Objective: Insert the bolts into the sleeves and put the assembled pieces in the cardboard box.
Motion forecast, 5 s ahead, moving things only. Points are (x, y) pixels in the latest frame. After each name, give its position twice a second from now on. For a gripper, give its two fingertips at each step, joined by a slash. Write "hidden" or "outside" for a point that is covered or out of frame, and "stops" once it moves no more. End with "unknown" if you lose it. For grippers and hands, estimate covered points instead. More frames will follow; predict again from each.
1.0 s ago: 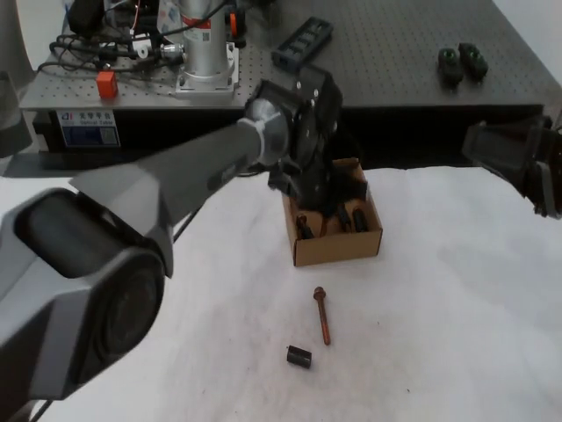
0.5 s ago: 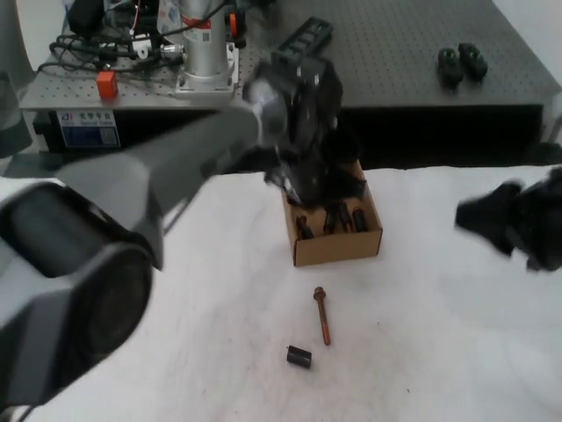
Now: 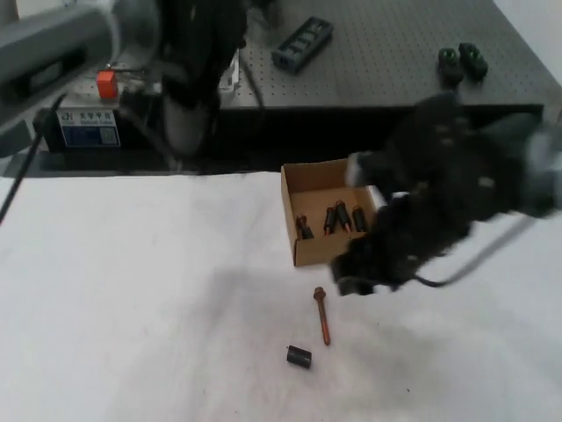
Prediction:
copper bolt: (322, 315) (355, 298) (387, 282) (422, 299) (448, 313) (429, 232) (419, 135) (407, 133) (393, 144) (397, 135) (400, 126)
black sleeve: (299, 356) (299, 356) (299, 356) (299, 356) (306, 342) (339, 269) (378, 209) (388, 202) (388, 209) (386, 199) (384, 189)
left gripper: (177, 155)/(200, 149) (230, 246)/(246, 227) (282, 337)/(292, 306) (300, 372)/(307, 340) (303, 356)/(309, 332) (341, 283)/(342, 266) (387, 225)/(382, 210) (397, 217)/(391, 202) (396, 223)/(392, 208) (395, 212)/(390, 198) (393, 202)/(388, 188)
right gripper: (346, 290)/(341, 273) (367, 282)/(362, 266) (388, 273)/(384, 260) (418, 291)/(415, 279) (443, 304)/(441, 291) (420, 223)/(423, 210) (413, 125)/(419, 110) (401, 121)/(407, 107) (388, 131)/(393, 117) (393, 123)/(399, 107) (398, 114)/(404, 98)

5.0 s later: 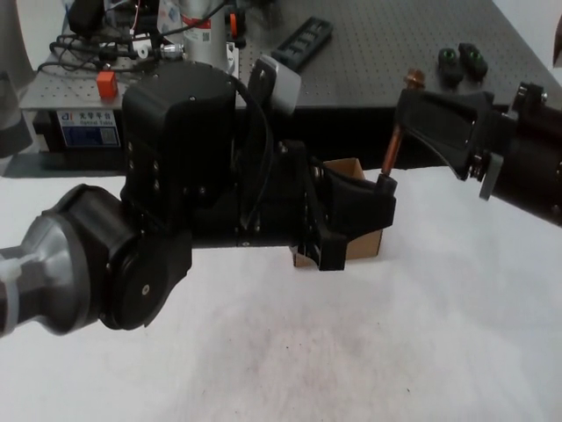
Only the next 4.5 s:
copper bolt: (400, 126) (387, 147) (366, 171) (334, 202) (319, 219) stops
black sleeve: (384, 189) (379, 170) (377, 158) hidden (320, 215) stops
left gripper: (393, 202)/(388, 188) (390, 182)/(385, 168) (372, 178)/(371, 167) (331, 197)/(341, 193) (308, 215)/(328, 213) (265, 105)/(286, 102) (178, 157)/(197, 153) (46, 284)/(59, 283) (44, 344)/(55, 344) (76, 384)/(87, 384)
right gripper: (398, 114)/(404, 98) (391, 128)/(396, 113) (404, 154)/(405, 135) (446, 200)/(437, 169) (465, 221)/(451, 188) (522, 253)/(523, 230) (520, 340)/(524, 321) (503, 386)/(506, 368) (492, 394)/(495, 377) (483, 396)/(486, 380)

